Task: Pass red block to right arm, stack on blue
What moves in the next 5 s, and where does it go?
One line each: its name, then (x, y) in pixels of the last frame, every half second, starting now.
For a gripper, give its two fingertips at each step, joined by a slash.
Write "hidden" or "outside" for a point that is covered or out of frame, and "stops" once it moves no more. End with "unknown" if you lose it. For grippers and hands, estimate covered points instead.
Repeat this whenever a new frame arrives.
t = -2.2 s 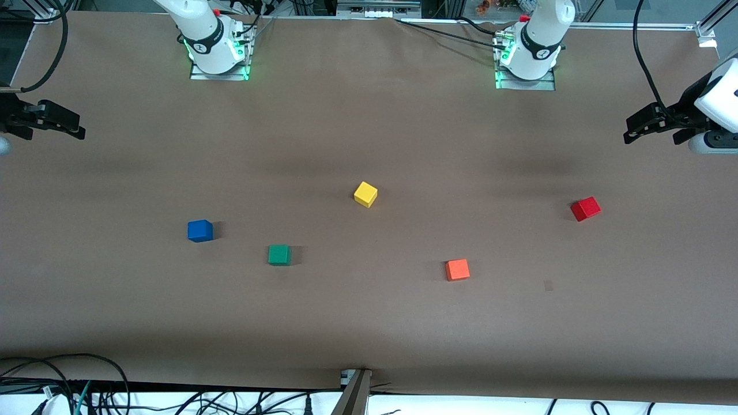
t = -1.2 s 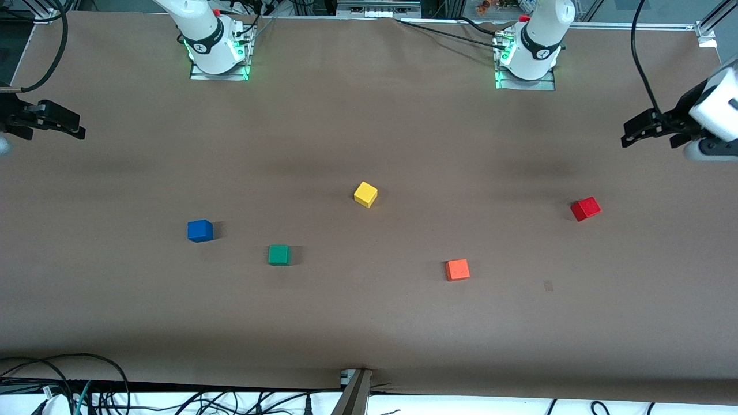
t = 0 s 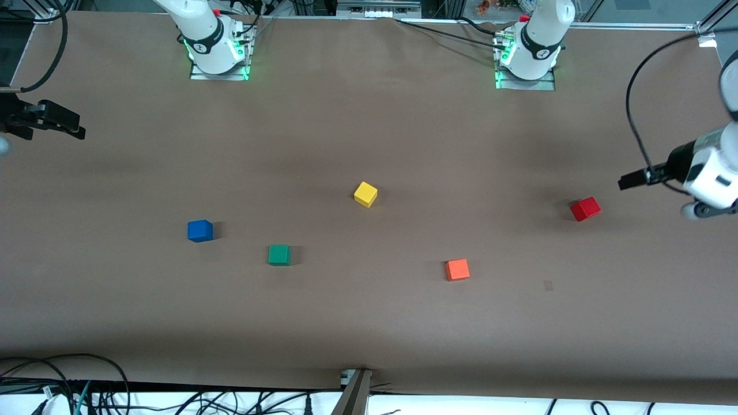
red block: (586, 209) (586, 209) (586, 209) (586, 209) (586, 210) (593, 219) (593, 231) (577, 243) (542, 246) (500, 242) (453, 233)
robot's left gripper: (621, 184)/(659, 176) (599, 214)/(630, 205) (579, 218)/(607, 209) (572, 214)/(599, 206) (571, 209)/(593, 203) (575, 211)/(591, 206) (589, 227)/(608, 231) (569, 236)/(587, 246) (528, 232)/(541, 246) (494, 231)/(503, 250) (441, 222)/(446, 245)
robot's right gripper: (35, 136)/(82, 135) (34, 136)/(82, 136) (34, 136)/(82, 136) (34, 136)/(82, 136) (34, 136)/(82, 136) (34, 136)/(82, 136) (40, 138)/(87, 138) (83, 154)/(122, 150) (136, 169)/(171, 162) (193, 179)/(215, 172) (264, 200)/(271, 200)

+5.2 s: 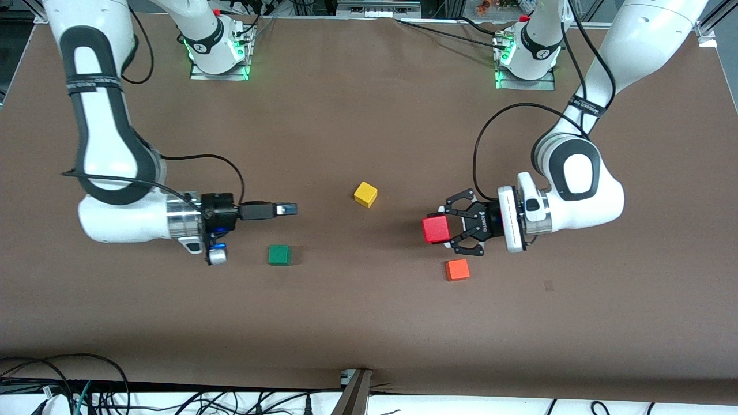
red block: (436, 229) (407, 217) (384, 208) (382, 207) (382, 207) (382, 208) (383, 210) (380, 214) (364, 219) (334, 222) (287, 226)
robot's left gripper: (429, 218)/(433, 241) (393, 207)/(396, 231) (376, 198)/(378, 222) (373, 198)/(376, 221) (373, 198)/(375, 222) (373, 199)/(376, 223) (374, 198)/(378, 226) (382, 195)/(387, 236) (397, 197)/(403, 238) (423, 187)/(431, 228) (454, 171)/(463, 207)
robot's right gripper: (289, 206)/(296, 208) (334, 205)/(342, 206) (350, 209)/(359, 208) (361, 209)/(372, 207) (368, 209)/(380, 207) (375, 211)/(383, 210) (375, 211)/(383, 210) (372, 215)/(379, 214) (358, 221)/(365, 220) (329, 224)/(338, 221) (276, 230)/(290, 224)

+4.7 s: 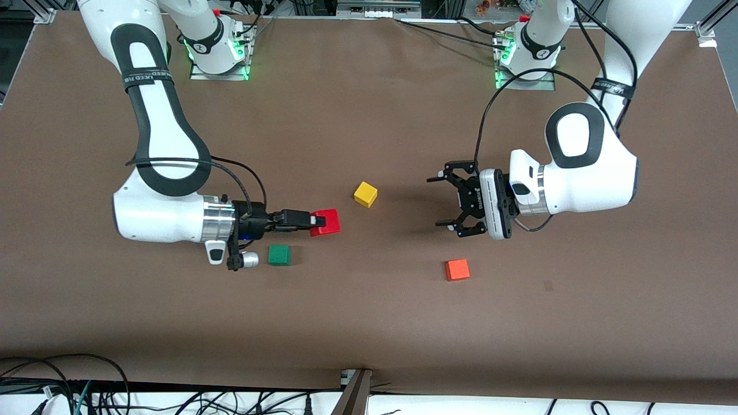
red block: (324, 222) (269, 227) (211, 230) (183, 228) (185, 226) (189, 224) stops
robot's left gripper: (430, 181)/(438, 220) (464, 168)/(477, 202) (516, 154)/(546, 179) (588, 167)/(632, 180) (629, 159)/(678, 167) (630, 163)/(680, 164) (620, 153)/(668, 155) stops
robot's right gripper: (314, 225)/(324, 222) (258, 233)/(274, 226) (197, 235)/(216, 228) (169, 233)/(189, 227) (173, 231)/(193, 227) (177, 228)/(197, 225) stops

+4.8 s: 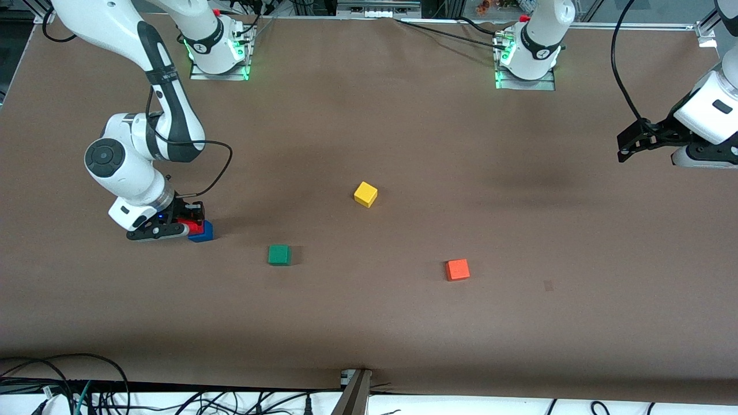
robot's right gripper: (179, 226)/(198, 223) (184, 225)/(203, 223) (184, 225)/(203, 223) (184, 225)/(203, 223) (182, 226)/(201, 224) (181, 227)/(200, 224) (177, 227)/(202, 224) (162, 227)/(196, 223) (113, 195)/(154, 191) (70, 160)/(117, 156) (13, 111)/(61, 109)

